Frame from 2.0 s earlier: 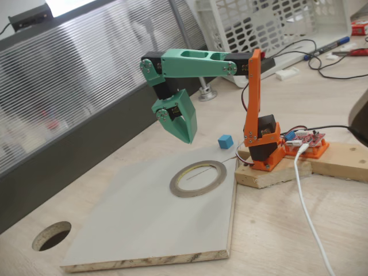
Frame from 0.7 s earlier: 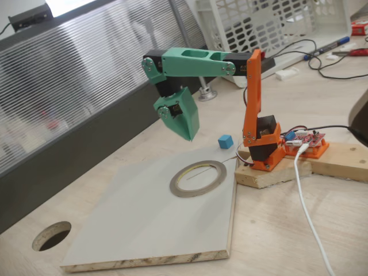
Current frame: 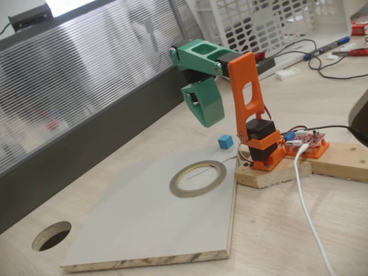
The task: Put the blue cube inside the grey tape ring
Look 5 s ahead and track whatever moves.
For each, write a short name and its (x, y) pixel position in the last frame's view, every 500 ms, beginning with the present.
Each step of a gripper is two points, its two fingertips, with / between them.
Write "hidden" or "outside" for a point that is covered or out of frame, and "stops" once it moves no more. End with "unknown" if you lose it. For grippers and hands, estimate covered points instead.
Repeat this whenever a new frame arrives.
gripper: (219, 129)/(220, 128) (210, 131)/(211, 130) (229, 135)/(229, 134) (224, 127)/(225, 127) (230, 124)/(260, 107) (227, 121)/(275, 92) (227, 120)/(275, 92) (229, 135)/(274, 107) (228, 135)/(273, 108) (234, 141)/(266, 122) (231, 145)/(244, 138)

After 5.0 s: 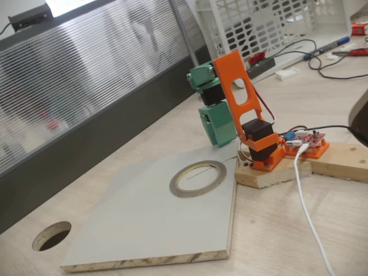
blue cube: (223, 139) hidden hidden (199, 121) (183, 145) (197, 160) (203, 170) (200, 170) (200, 171) (200, 175) (201, 176)
gripper: (231, 145)/(244, 138) (231, 145)/(236, 142) (219, 124)/(225, 121) (203, 132)/(208, 129) (175, 163)/(178, 160) (211, 178)/(212, 174) (200, 185)/(202, 181) (200, 185)/(202, 181) (200, 185)/(201, 181) (210, 182)/(219, 164) (213, 171)/(231, 140)

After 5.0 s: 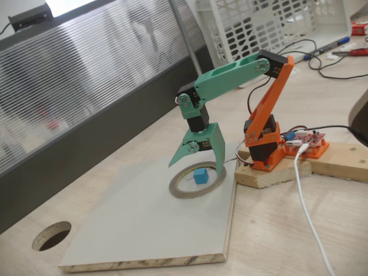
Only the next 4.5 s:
gripper: (213, 171)/(231, 140) (201, 151)/(220, 121) (189, 138)/(210, 109) (191, 140)/(210, 114) (196, 147)/(196, 146) stops

